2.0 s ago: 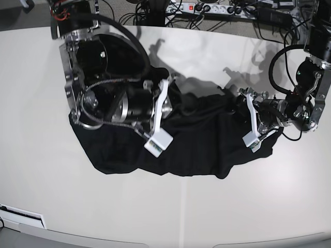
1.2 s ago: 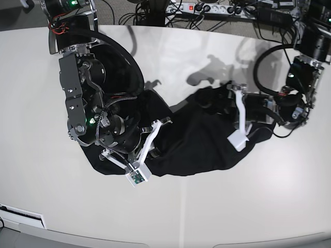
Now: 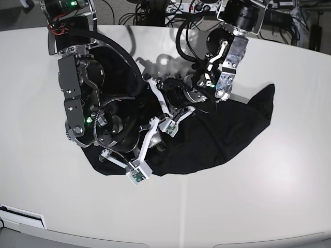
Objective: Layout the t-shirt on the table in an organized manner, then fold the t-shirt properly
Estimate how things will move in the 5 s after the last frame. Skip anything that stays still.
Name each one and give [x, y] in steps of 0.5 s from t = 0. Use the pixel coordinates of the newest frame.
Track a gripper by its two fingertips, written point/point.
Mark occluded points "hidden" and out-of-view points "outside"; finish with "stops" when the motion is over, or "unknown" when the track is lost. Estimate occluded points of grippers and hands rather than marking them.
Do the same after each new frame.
black t-shirt: [161, 121] [161, 122] [161, 123] [161, 123] [161, 123] [161, 123] [162, 125] [162, 128] [162, 127] [161, 128] [158, 130]
robot's left gripper: [154, 114]/[141, 106] [154, 118]/[153, 118] [166, 128]/[165, 128] [154, 125]/[154, 124] [164, 129]/[147, 117] [173, 126]/[154, 116] [171, 131]/[159, 125] [164, 127]/[156, 123] [164, 118]/[150, 110] [159, 120]/[146, 112] [173, 131]/[159, 125]
robot's right gripper: [172, 139]/[158, 150] [155, 140]/[141, 152] [137, 100]/[128, 115] [149, 84]/[135, 98] [130, 101]/[129, 102] [120, 102]/[120, 103] [121, 102]/[120, 103] [126, 100]/[125, 101] [143, 117]/[132, 126] [126, 106]/[125, 107] [105, 109]/[103, 109]

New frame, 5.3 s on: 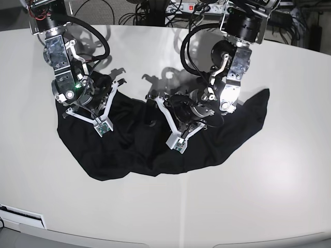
black t-shirt: [156, 131] [155, 131] [154, 131] [154, 131] [153, 130] [152, 123] [160, 123] [164, 122] [164, 122] [164, 121] [163, 113]
robot's left gripper: [169, 132]/[155, 125] [160, 134]/[147, 127] [165, 133]/[164, 132] [189, 130]/[188, 129] [222, 117]/[221, 116] [278, 116]/[278, 115] [278, 116]/[277, 116] [265, 101]/[264, 100] [265, 96]/[264, 95] [263, 96]/[263, 95] [267, 83]/[267, 82]
robot's right gripper: [115, 103]/[114, 104] [117, 101]/[116, 101] [114, 100]/[113, 101] [102, 103]/[101, 104] [98, 106]/[97, 106] [98, 105]/[97, 106] [121, 102]/[111, 114] [146, 99]/[131, 114] [146, 87]/[130, 99] [138, 95]/[137, 96] [132, 77]/[132, 78]

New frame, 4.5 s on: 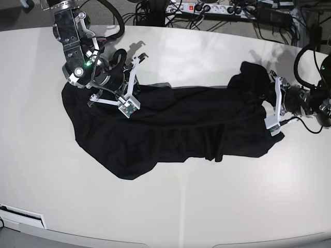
black t-shirt: [164, 122] [163, 114] [164, 97] [166, 83] [169, 78] [170, 83] [170, 87] stops
robot's left gripper: [263, 96]/[263, 95] [269, 82]/[268, 81] [276, 84]/[276, 83] [294, 48]/[294, 47] [303, 26]/[303, 25] [312, 75]/[308, 58] [314, 112]/[306, 104] [295, 115]/[286, 108] [300, 127]/[291, 121] [298, 125]/[290, 119] [298, 122]/[289, 116]
robot's right gripper: [139, 94]/[138, 95] [134, 82]/[133, 83] [116, 13]/[115, 15] [94, 3]/[94, 5] outside [100, 19]/[93, 35] [100, 78]/[100, 78] [105, 81]/[105, 82] [105, 81]/[104, 82] [119, 87]/[119, 88] [101, 85]/[101, 86]

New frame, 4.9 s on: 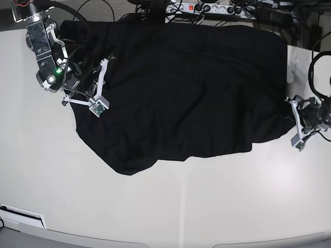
black t-shirt: [170, 87] [163, 87] [159, 88] [159, 88] [159, 88] [159, 88] [159, 88] [158, 88] [154, 89] [149, 89] [144, 88]
robot's left gripper: [297, 122]/[288, 116] [298, 121]/[289, 115] [296, 104]/[287, 99] [299, 107]/[295, 104] [306, 135]/[306, 135] [289, 118]/[288, 118] [285, 118]/[285, 118] [297, 139]/[296, 139] [290, 120]/[290, 120] [283, 98]/[283, 98] [289, 102]/[289, 102]
robot's right gripper: [105, 85]/[104, 85] [87, 88]/[86, 88] [87, 88]/[86, 88] [86, 87]/[86, 88] [86, 87]/[86, 88] [86, 88]/[86, 88] [86, 88]/[86, 88] [85, 88]/[85, 89] [78, 89]/[77, 90] [75, 90]/[74, 90] [60, 93]/[60, 93]

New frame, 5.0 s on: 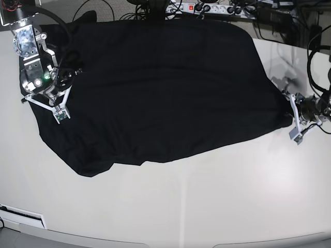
black t-shirt: [143, 88] [149, 89] [154, 89] [154, 89] [140, 92] [124, 94] [122, 95] [122, 95] [123, 95] stops
robot's left gripper: [291, 104]/[291, 104] [294, 148]/[294, 148] [273, 116]/[273, 116] [270, 109]/[269, 108] [267, 110]/[267, 110] [267, 104]/[267, 104] [244, 84]/[244, 83] [229, 84]/[229, 84] [284, 121]/[284, 121] [238, 129]/[238, 128] [221, 96]/[221, 96]
robot's right gripper: [59, 93]/[58, 93] [58, 93]/[57, 93] [92, 95]/[91, 95] [101, 91]/[100, 92] [98, 98]/[98, 99] [75, 124]/[74, 124] [83, 122]/[82, 123] [87, 128]/[86, 128] [71, 134]/[70, 135] [79, 131]/[78, 131] [78, 131]/[77, 131]

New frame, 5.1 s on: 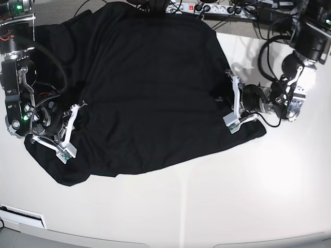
black t-shirt: [126, 95] [162, 100] [177, 101] [178, 101] [178, 104] [177, 108] [177, 112] [163, 119] [165, 123] stops
robot's left gripper: [224, 97]/[224, 97] [269, 136]/[269, 135] [259, 124]/[259, 124] [257, 87]/[257, 87] [254, 113]/[254, 113] [267, 109]/[267, 108] [278, 83]/[278, 83] [263, 94]/[263, 93] [265, 109]/[265, 108] [279, 133]/[279, 133] [319, 90]/[319, 90]
robot's right gripper: [79, 130]/[78, 130] [78, 128]/[78, 129] [102, 115]/[101, 115] [107, 92]/[106, 93] [94, 105]/[93, 106] [87, 113]/[87, 113] [105, 77]/[104, 78] [92, 92]/[92, 93] [74, 123]/[74, 123] [83, 121]/[83, 121] [87, 104]/[86, 105]

